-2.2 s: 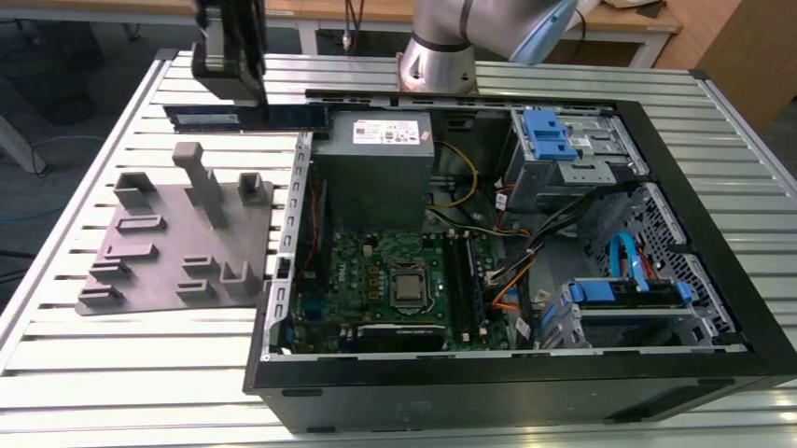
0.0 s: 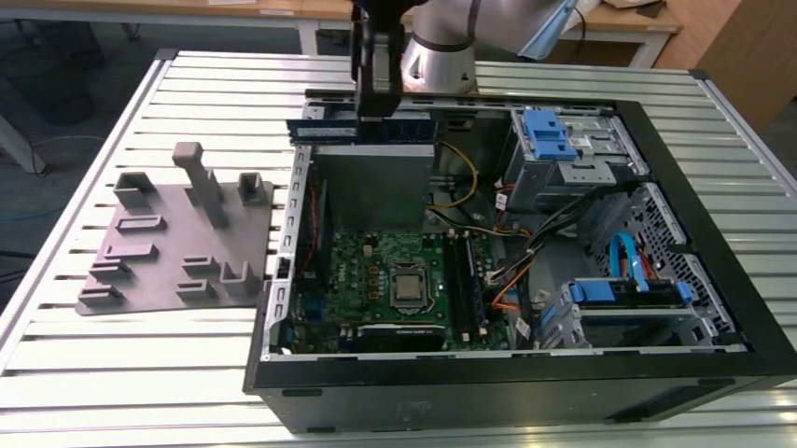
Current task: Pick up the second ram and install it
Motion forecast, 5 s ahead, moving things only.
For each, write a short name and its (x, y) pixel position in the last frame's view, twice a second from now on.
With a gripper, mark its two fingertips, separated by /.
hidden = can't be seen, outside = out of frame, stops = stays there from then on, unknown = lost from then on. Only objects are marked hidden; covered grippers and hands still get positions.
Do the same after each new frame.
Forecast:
blue RAM stick: (361, 132) (382, 140) (403, 148) (421, 156) (433, 163) (446, 170) (447, 179) (446, 189) (444, 198) (443, 206) (444, 210)
gripper: (368, 134)/(368, 135) (386, 142)/(386, 143) (403, 150)/(403, 151) (422, 157)/(422, 158) (444, 164)/(444, 165) (453, 171)/(453, 172) (452, 179)/(452, 180) (452, 192)/(452, 192) (451, 202)/(452, 203) (451, 207)/(451, 208) (451, 211)/(451, 212)

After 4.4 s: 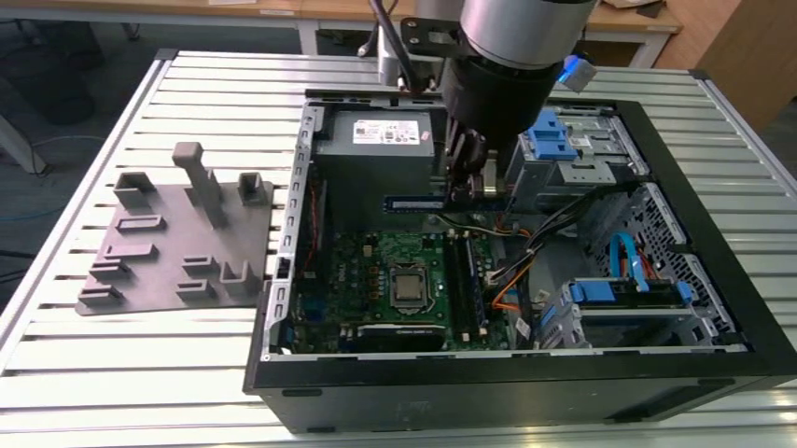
blue RAM stick: (443, 205) (444, 209) (444, 213) (444, 217) (445, 221) (445, 225) (445, 228) (445, 231) (445, 234) stops
gripper: (451, 206)/(451, 207) (451, 211)/(451, 211) (450, 215)/(450, 216) (450, 219)/(450, 220) (449, 223)/(449, 224) (449, 227)/(449, 227) (448, 230)/(449, 230) (448, 232)/(448, 233) (448, 234)/(448, 235) stops

